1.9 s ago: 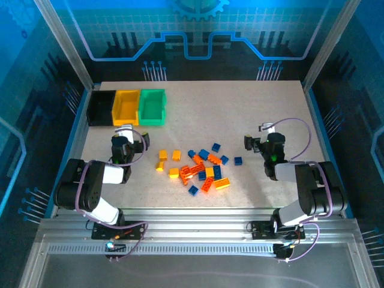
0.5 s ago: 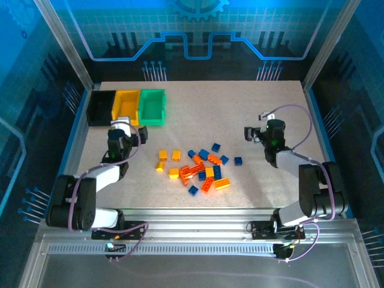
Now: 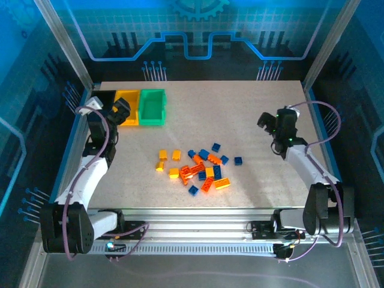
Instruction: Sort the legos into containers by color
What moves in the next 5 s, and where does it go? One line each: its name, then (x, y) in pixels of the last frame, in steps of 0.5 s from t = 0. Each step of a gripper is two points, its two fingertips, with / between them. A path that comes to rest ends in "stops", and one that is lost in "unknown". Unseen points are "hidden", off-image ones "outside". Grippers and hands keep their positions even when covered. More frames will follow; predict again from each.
black bin: (101, 108) (101, 108) (105, 110) (109, 112) (122, 115) (149, 120) (165, 124) stops
yellow bin: (126, 107) (126, 107) (131, 109) (135, 110) (149, 113) (176, 120) (192, 124) stops
green bin: (152, 107) (152, 107) (157, 107) (161, 107) (175, 111) (202, 120) (219, 125) stops
robot's left gripper: (100, 111)/(117, 98) (119, 96)/(133, 89) (131, 100)/(146, 98) (137, 105)/(142, 104) (164, 109)/(168, 109) (198, 118)/(202, 118) (202, 127)/(213, 126) (193, 114)/(214, 110) (176, 149)/(195, 146) (174, 152)/(192, 148) (161, 157)/(179, 151)
robot's right gripper: (269, 115)/(286, 127) (240, 122)/(259, 128) (236, 127)/(256, 133) (237, 125)/(256, 131) (237, 127)/(256, 133) (242, 133)/(262, 140) (242, 134)/(262, 142) (240, 140)/(257, 146) (233, 157)/(247, 159) (237, 157)/(244, 158) (225, 130)/(232, 131)

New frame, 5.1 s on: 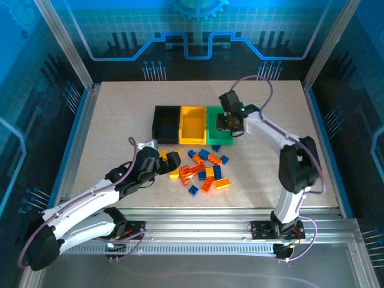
long yellow brick: (222, 184) (222, 184) (222, 184) (222, 184) (221, 184) (220, 184) hidden hidden (167, 121) (168, 116) (168, 116)
robot's left gripper: (158, 158)/(176, 153) (154, 161)/(173, 155) (149, 166)/(167, 157) (150, 171)/(167, 162) (150, 171)/(167, 162) (149, 171)/(167, 162) (147, 171)/(164, 161) (146, 173)/(162, 163) (145, 173)/(162, 163) (149, 165)/(165, 158) (175, 167)/(188, 166)
robot's right gripper: (221, 122)/(228, 123) (213, 118)/(226, 119) (220, 144)/(238, 146) (211, 181)/(231, 177) (212, 182)/(230, 178) (214, 180)/(227, 177) (190, 148)/(203, 144) (157, 122)/(169, 120) (154, 116)/(171, 115) (182, 124)/(197, 124) (218, 155)/(232, 154)

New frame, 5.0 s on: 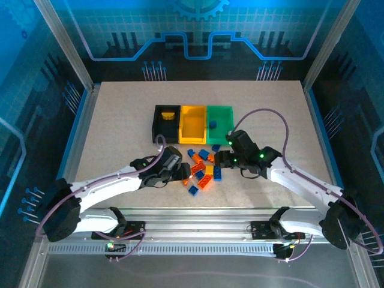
long orange brick: (184, 178) hidden hidden hidden hidden (196, 128) stops
long blue brick: (217, 172) (217, 172) (218, 173) (219, 173) (219, 173) (219, 173) (219, 173) (224, 174) (232, 175) (233, 173) hidden
robot's left gripper: (175, 167)/(188, 166) (180, 176)/(191, 175) (186, 177)/(188, 177) (184, 158)/(187, 158) (191, 118)/(193, 118) (190, 118)/(201, 116) (189, 147)/(208, 146) (173, 159)/(192, 157) (171, 160)/(190, 157) (166, 162)/(186, 159) (161, 165)/(180, 161)
robot's right gripper: (218, 154)/(232, 154) (224, 157)/(237, 158) (227, 157)/(241, 158) (228, 157)/(242, 158) (229, 159)/(243, 161) (228, 163)/(243, 165) (222, 168)/(234, 170) (225, 169)/(235, 171) (226, 165)/(243, 168) (229, 171)/(238, 172) (223, 132)/(229, 133)

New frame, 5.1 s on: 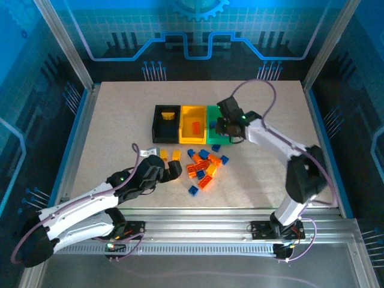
small yellow brick: hidden (174, 173) hidden hidden hidden hidden hidden (163, 126) stops
long orange brick: (205, 182) (205, 182) (205, 182) (205, 182) (205, 182) (205, 182) (205, 182) (205, 182) (208, 183) (213, 185) hidden
robot's left gripper: (158, 166)/(178, 161) (150, 166)/(169, 161) (162, 166)/(180, 164) (171, 167)/(182, 167) (165, 141)/(173, 139) (164, 115)/(172, 113) (161, 118)/(180, 111) (167, 150)/(187, 147) (159, 158)/(178, 154) stops
robot's right gripper: (221, 124)/(228, 125) (212, 114)/(227, 117) (222, 135)/(237, 138) (226, 139)/(241, 142) (227, 141)/(242, 145) (228, 145)/(243, 149) (222, 150)/(238, 154) (206, 172)/(222, 175) (195, 175)/(211, 178) (208, 179)/(220, 181) (211, 170)/(218, 170)

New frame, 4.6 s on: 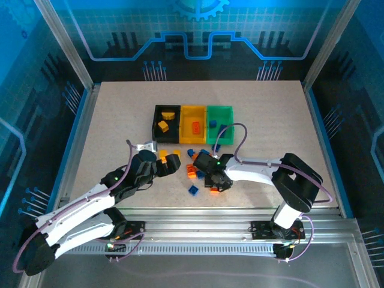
long orange brick: (214, 185) hidden (191, 130) (189, 129) (187, 129) (187, 129) (187, 129) hidden hidden (187, 129) (187, 129)
small blue brick: (193, 190) (193, 190) (193, 190) (193, 190) hidden hidden hidden hidden (226, 134) hidden hidden
robot's left gripper: (158, 158)/(176, 154) (157, 161)/(176, 157) (156, 165)/(176, 161) (162, 168)/(181, 166) (189, 183)/(204, 189) (194, 185)/(201, 188) (205, 150)/(211, 152) (219, 116)/(225, 117) (216, 116)/(235, 116) (190, 141)/(210, 141) (168, 157)/(188, 156)
robot's right gripper: (210, 179)/(220, 180) (210, 160)/(216, 160) (187, 121)/(194, 121) (185, 115)/(200, 116) (211, 136)/(228, 139) (222, 138)/(238, 142) (231, 145)/(246, 150) (234, 152)/(249, 157) (230, 157)/(242, 160) (215, 150)/(225, 150) (209, 155)/(217, 153)

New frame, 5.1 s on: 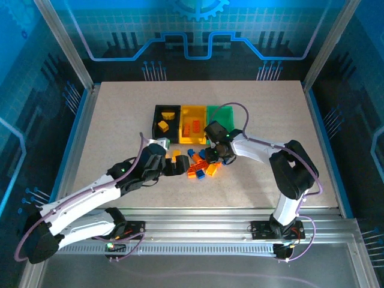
long orange brick: (214, 161) (211, 152) (207, 143) (199, 130) (197, 124) stops
small yellow brick: hidden hidden (163, 155) (163, 155) hidden hidden hidden hidden (168, 129) (169, 133) (169, 133)
robot's left gripper: (167, 157)/(186, 156) (164, 158)/(184, 156) (158, 161)/(178, 159) (154, 166)/(173, 163) (148, 165)/(167, 160) (155, 151)/(170, 149) (159, 147)/(165, 146) (158, 112)/(164, 110) (158, 115)/(174, 111) (168, 136)/(189, 135) (157, 155)/(177, 151)
robot's right gripper: (210, 155)/(217, 154) (212, 156)/(216, 156) (210, 148)/(213, 148) (187, 117)/(190, 117) (185, 112)/(196, 113) (196, 125)/(208, 126) (205, 132)/(217, 133) (209, 141)/(221, 142) (212, 157)/(227, 158) (205, 168)/(221, 168) (207, 165)/(219, 166)

